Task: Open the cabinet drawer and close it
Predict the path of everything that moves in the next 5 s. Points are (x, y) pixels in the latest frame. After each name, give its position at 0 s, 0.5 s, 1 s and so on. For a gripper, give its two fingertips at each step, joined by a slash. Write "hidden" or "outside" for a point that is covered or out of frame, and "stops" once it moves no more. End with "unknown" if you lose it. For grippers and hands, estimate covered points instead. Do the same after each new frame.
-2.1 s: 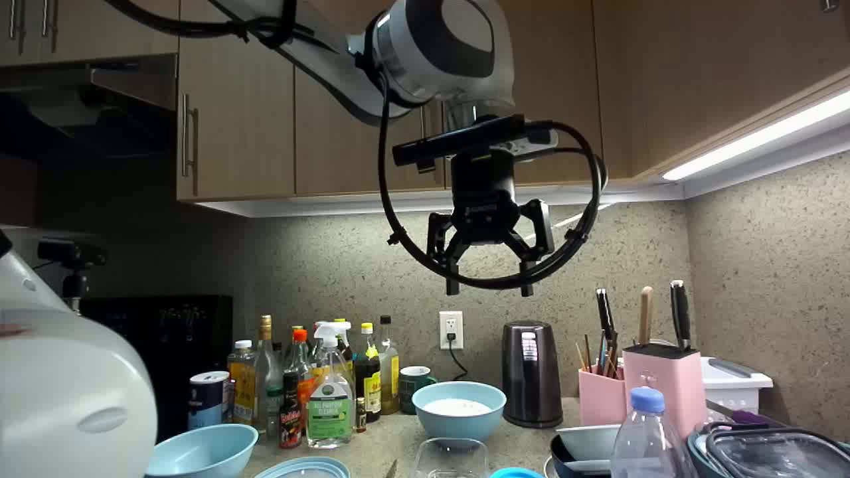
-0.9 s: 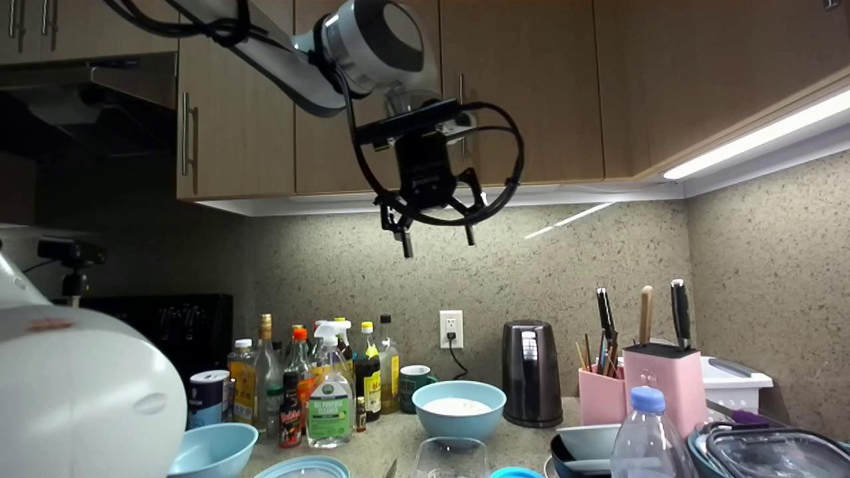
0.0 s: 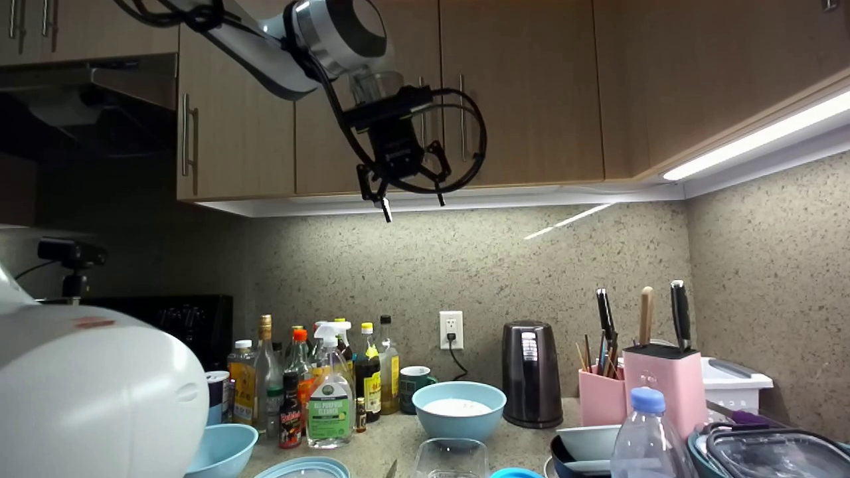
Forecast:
gripper: (441, 206)/(393, 221) (426, 168)/(384, 185) (421, 151)/(383, 169) (417, 131)/(382, 149) (429, 133)/(393, 148) (435, 136)/(401, 149) (431, 146)/(396, 154) (430, 145)/(407, 151) (429, 144)/(423, 146) (427, 144)/(423, 146) (423, 137)/(419, 138)

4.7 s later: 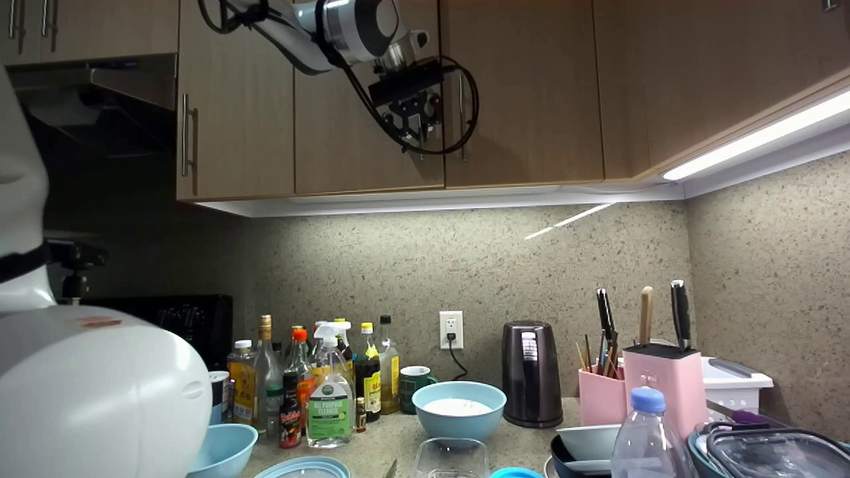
wooden cabinet door with metal handle: (368, 93) (367, 92) (366, 91) (365, 90) (362, 89) (360, 88) (347, 85) (338, 83) (326, 81) stops
gripper: (426, 142)/(422, 143) (423, 137)/(419, 138) (423, 137)/(420, 139) (417, 130)/(413, 132) (408, 123)/(405, 125) (407, 123)/(403, 125) (378, 107)/(374, 109) (357, 100)/(353, 102) (338, 102)/(334, 104) (323, 95)/(319, 98) (324, 95)/(319, 98)

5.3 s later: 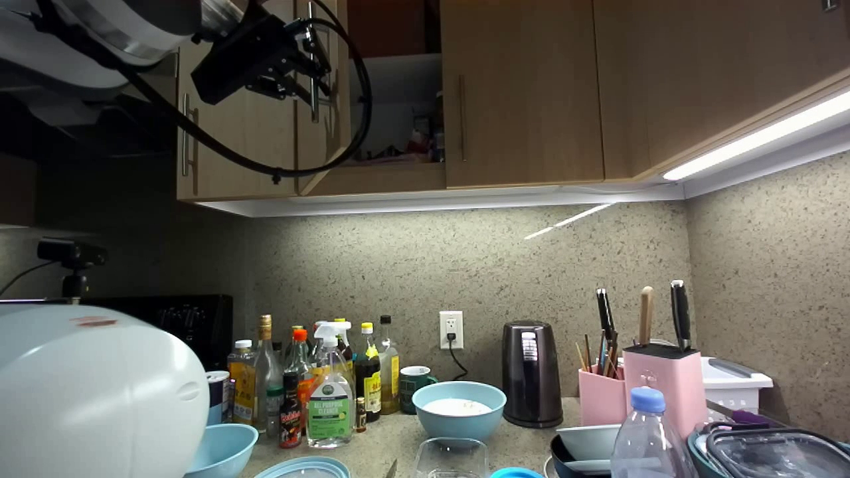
wooden cabinet door with metal handle: (321, 81) (322, 81) (328, 82) (347, 85) (359, 88) (362, 89) (364, 91) stops
gripper: (328, 92)/(314, 101) (328, 93)/(320, 97) (337, 95)/(331, 98) (380, 104)/(373, 108) (378, 73)/(361, 85) (384, 64)/(376, 71) (394, 63)/(370, 83) (402, 63)/(367, 88) (403, 67)/(367, 90) (410, 87)/(374, 101) (414, 90)/(379, 103)

